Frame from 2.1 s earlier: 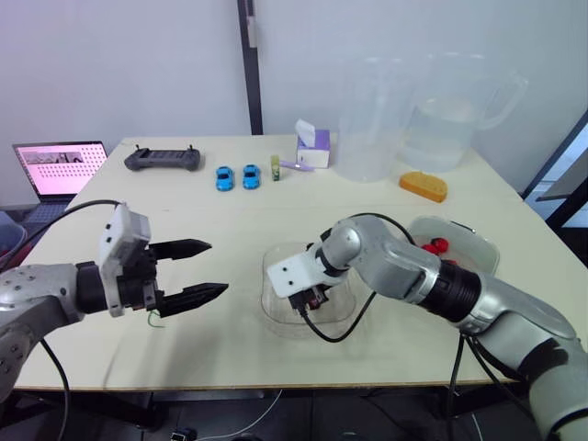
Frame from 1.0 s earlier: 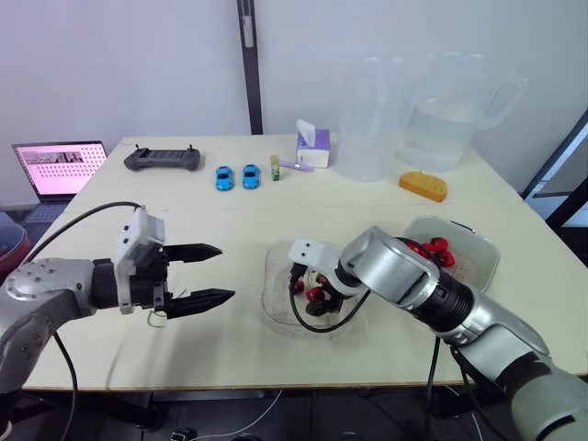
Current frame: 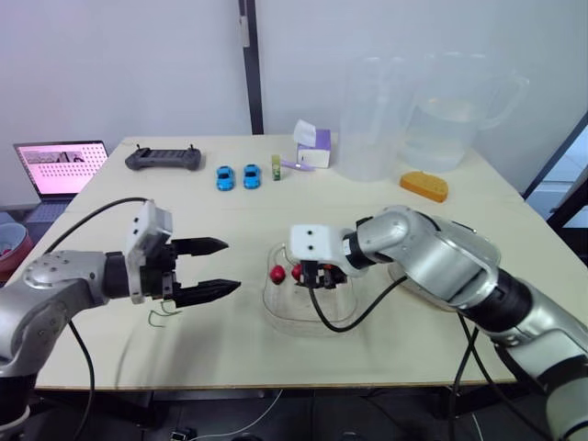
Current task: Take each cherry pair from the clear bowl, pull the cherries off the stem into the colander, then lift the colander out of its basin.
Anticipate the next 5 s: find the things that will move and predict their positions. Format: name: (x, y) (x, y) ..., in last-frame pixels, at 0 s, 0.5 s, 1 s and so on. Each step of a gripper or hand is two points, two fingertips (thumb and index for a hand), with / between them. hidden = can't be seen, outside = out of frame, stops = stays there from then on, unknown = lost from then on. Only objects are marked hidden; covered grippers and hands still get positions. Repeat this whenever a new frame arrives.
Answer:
red cherry: (300, 273) (296, 250) (292, 226) (289, 207) (286, 206) (285, 207) (294, 219) (297, 226) (300, 233) (303, 237) (307, 243)
red cherry: (277, 274) (275, 254) (272, 234) (270, 219) (267, 218) (267, 220) (273, 232) (276, 239) (278, 246) stops
green forked cherry stem: (283, 255) (279, 235) (276, 214) (272, 198) (267, 198) (265, 201) (272, 212) (275, 219) (277, 226) (279, 229) (280, 229)
left gripper: (229, 245)/(242, 283) (243, 221)/(258, 252) (256, 196)/(274, 221) (268, 178)/(286, 195) (273, 183)/(282, 192) (278, 190)/(280, 193) (285, 202)/(287, 204) (289, 208)/(291, 211) (293, 215)/(295, 218) stops
right gripper: (298, 266)/(296, 283) (293, 241)/(293, 260) (288, 215)/(289, 236) (285, 193)/(287, 218) (293, 184)/(290, 222) (304, 177)/(297, 222) (326, 180)/(314, 213) (314, 196)/(306, 224) (303, 213)/(297, 234) (296, 224)/(293, 241) (299, 232)/(297, 245)

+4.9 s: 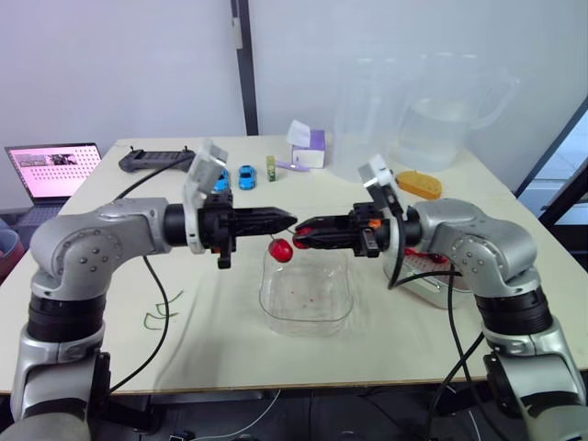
red cherry: (303, 238) (322, 261) (405, 224) (421, 256) (424, 263) (424, 263) (424, 263) (424, 263) (424, 263) hidden hidden
red cherry: (280, 250) (282, 250) (281, 248) (281, 243) (283, 237) (284, 237) (283, 239) (280, 237) (281, 238) (285, 250) (290, 265)
green forked cherry stem: (279, 229) (285, 230) (283, 228) (282, 222) (284, 217) (286, 217) stops
left gripper: (296, 218)/(298, 221) (298, 218)/(300, 221) (295, 216)/(297, 220) (294, 211)/(296, 214) (295, 205)/(297, 208) stops
right gripper: (295, 227)/(293, 240) (313, 253)/(313, 264) (398, 218)/(396, 229) (430, 218)/(421, 246) (334, 221)/(332, 260) (285, 223)/(282, 263) (280, 231)/(276, 253) (277, 232)/(273, 249) (277, 225)/(271, 252) (280, 241)/(276, 262) (283, 261)/(282, 273)
human hand: outside outside outside outside outside (5, 248)/(10, 239) (10, 246)/(16, 235) (13, 243)/(20, 231) outside outside outside

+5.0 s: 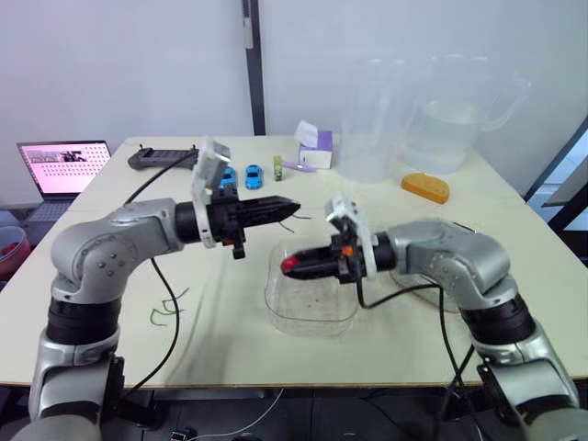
red cherry: (290, 265) (357, 259) (423, 254) (463, 259) (462, 279) (463, 287) (465, 288) (467, 289) stops
green forked cherry stem: (289, 220) (280, 227) (271, 234) (262, 240) (255, 244) (233, 262) (201, 289) (170, 317) (164, 322) stops
left gripper: (300, 204)/(301, 207) (290, 211)/(291, 214) (280, 218)/(282, 222) (271, 224)/(272, 228) (262, 229)/(264, 232) (229, 240)/(236, 244) (178, 256)/(195, 260) (128, 272)/(153, 276) (165, 259)/(185, 273) (224, 238)/(235, 266) (270, 223)/(275, 260)
right gripper: (283, 261)/(282, 273) (350, 255)/(348, 266) (418, 249)/(415, 259) (451, 240)/(447, 254) (433, 225)/(428, 250) (406, 223)/(403, 254) (374, 227)/(374, 264) (342, 232)/(344, 273) (401, 248)/(393, 286) (484, 267)/(462, 301) (532, 275)/(500, 307)
human hand: outside outside outside outside outside outside outside (20, 246)/(30, 238) (15, 243)/(24, 233) (7, 239)/(15, 228) (2, 230)/(13, 222)

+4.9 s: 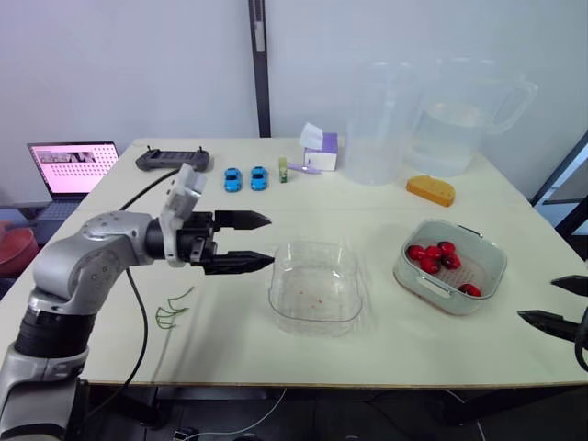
red cherry: (430, 265) (433, 266) (431, 265) (431, 265) (431, 262) (444, 251) (456, 233) (460, 225) (462, 229) (458, 225) (450, 233)
pale green colander: (450, 266) (453, 268) (451, 267) (451, 267) (453, 264) (464, 253) (473, 238) (473, 233) (471, 239) stops
left gripper: (272, 221)/(275, 260) (262, 228)/(274, 260) (263, 230)/(278, 263) (263, 228)/(279, 262) (265, 223)/(282, 257) (268, 219)/(285, 251) (273, 220)/(289, 254) (274, 220)/(289, 254) (275, 220)/(289, 255) (272, 221)/(288, 255) (275, 226)/(291, 259)
right gripper: (550, 282)/(517, 312) (458, 249)/(433, 284) (432, 267)/(421, 295) (430, 275)/(424, 288) (431, 276)/(426, 284) (444, 266)/(440, 272) (455, 250)/(453, 256) (454, 242)/(451, 247) (454, 243)/(450, 248) (452, 243)/(448, 248) (455, 251)/(452, 256)
human hand: (2, 235)/(8, 223) (4, 208)/(32, 219) (14, 203)/(33, 220) (12, 201)/(32, 216) (5, 199)/(28, 214) (2, 201)/(22, 212) (3, 198)/(21, 212) (4, 198)/(23, 213) (1, 209)/(15, 216) stops

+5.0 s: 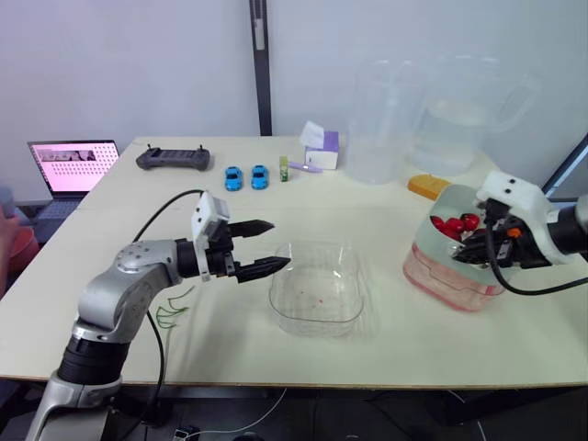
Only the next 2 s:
red cherry: (450, 233) (411, 215) (372, 198) (341, 223) (345, 232)
pale green colander: (469, 235) (428, 209) (387, 183) (355, 209) (360, 219)
left gripper: (275, 226)/(291, 259) (264, 227)/(285, 258) (254, 228)/(279, 257) (210, 240)/(245, 267) (199, 240)/(234, 266)
right gripper: (455, 251)/(452, 256) (420, 229)/(418, 235) (386, 208)/(383, 213) (355, 230)/(352, 235) (353, 211)/(356, 245)
human hand: (1, 208)/(17, 220) (1, 213)/(13, 217) (1, 219)/(8, 215) (2, 223)/(8, 215) (1, 246)/(5, 236)

